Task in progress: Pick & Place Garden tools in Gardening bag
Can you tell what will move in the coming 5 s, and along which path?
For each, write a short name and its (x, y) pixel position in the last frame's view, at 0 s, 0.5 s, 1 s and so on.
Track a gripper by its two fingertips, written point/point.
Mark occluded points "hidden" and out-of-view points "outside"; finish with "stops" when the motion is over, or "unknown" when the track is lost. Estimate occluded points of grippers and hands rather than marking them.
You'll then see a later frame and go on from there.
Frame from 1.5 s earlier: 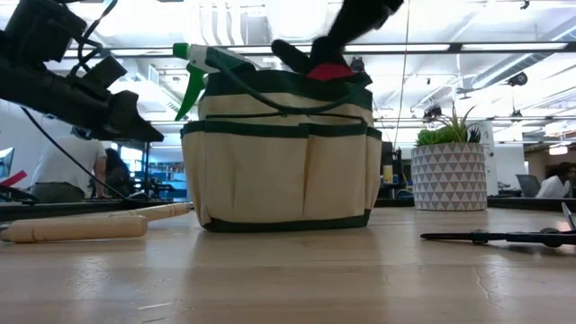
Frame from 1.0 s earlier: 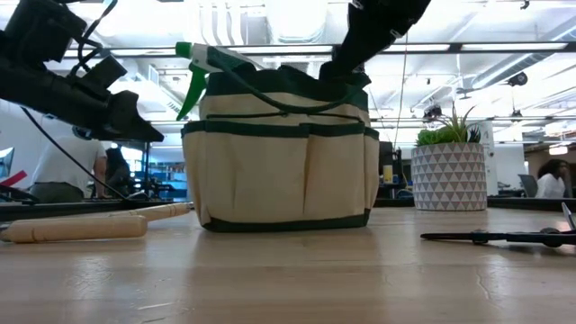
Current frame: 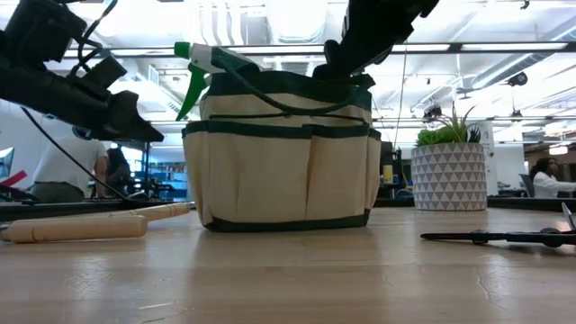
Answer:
robot's right gripper: (326, 85)/(326, 85) (328, 93)/(328, 93) (329, 97)/(329, 97) (329, 95)/(328, 98) (345, 64)/(343, 69) (380, 39)/(379, 44) (432, 44)/(431, 47) (483, 79)/(481, 83) (497, 104)/(494, 110) (541, 125)/(536, 132) (537, 100)/(531, 110)

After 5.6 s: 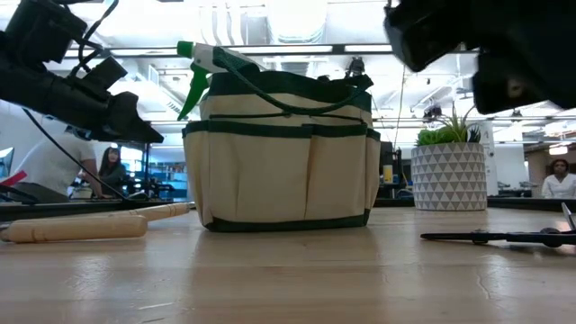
hand rake with wooden handle: (572, 222) (572, 222) (572, 222) (571, 222) (570, 221) (570, 221) hidden (440, 55) (413, 64) (422, 59) (412, 50)
robot's right gripper: outside outside outside outside outside outside (565, 132)/(562, 135) (421, 51)/(423, 56) (404, 65)/(405, 67) (417, 43)/(415, 47) (423, 26)/(420, 30)

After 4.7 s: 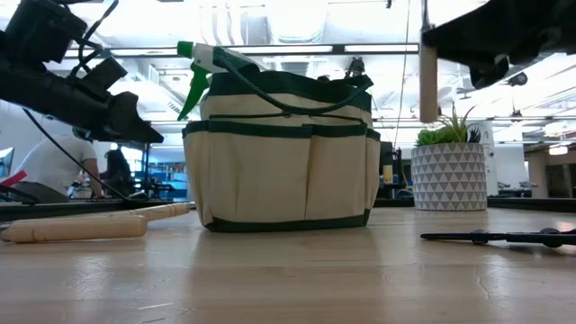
hand rake with wooden handle: (428, 50) (402, 50) (375, 50) (355, 60) (349, 84) (346, 106) (345, 121) (345, 129) (345, 136) stops
robot's right gripper: (421, 45)/(420, 48) (403, 28)/(401, 31) (363, 25)/(361, 30) (350, 43)/(349, 47) (338, 83)/(337, 85) (336, 106)/(336, 107) (338, 122)/(339, 124) (340, 133)/(341, 135) (340, 141)/(341, 142) (339, 141)/(340, 142) (337, 136)/(340, 139)

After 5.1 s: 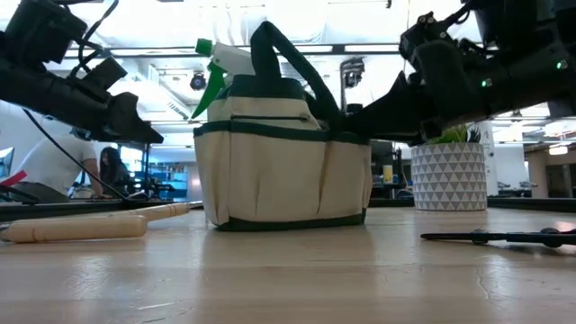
hand rake with wooden handle: (346, 134) (361, 135) stops
robot's right gripper: (339, 131)/(342, 134) (366, 121)/(366, 124) (408, 140)/(404, 143) (476, 122)/(465, 137) (536, 79)/(520, 101) outside outside outside outside outside outside

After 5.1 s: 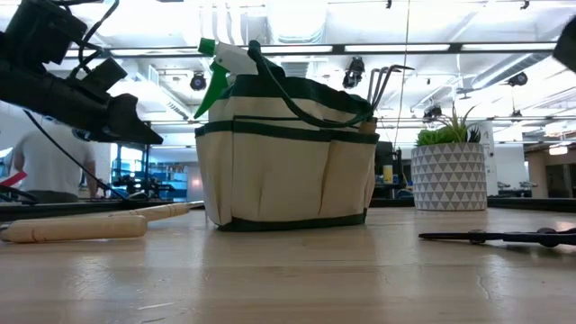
dark pruning shears: (524, 237) (524, 237) (524, 237) (524, 237) (530, 225) (544, 194) (526, 26) (495, 2) hidden hidden hidden
robot's right gripper: outside outside outside outside outside outside outside outside outside outside (303, 26)/(303, 25)

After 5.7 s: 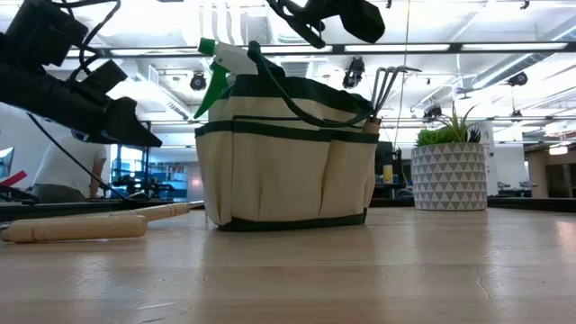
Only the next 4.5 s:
robot's left gripper: (151, 144)/(161, 145) (152, 145)/(162, 144) (183, 129)/(187, 111) (205, 109)/(205, 85) (259, 68)/(259, 42) (291, 55)/(290, 30) (291, 32)/(288, 6) (284, 23)/outside (285, 9)/outside outside
robot's right gripper: (304, 20)/(304, 19) (301, 17)/(300, 17) (300, 17)/(300, 16) (299, 15)/(299, 14) (295, 11)/(295, 11) (294, 6)/(294, 6) (294, 9)/(294, 9) (296, 16)/(295, 15) (292, 20)/(292, 19) (292, 20)/(292, 19)

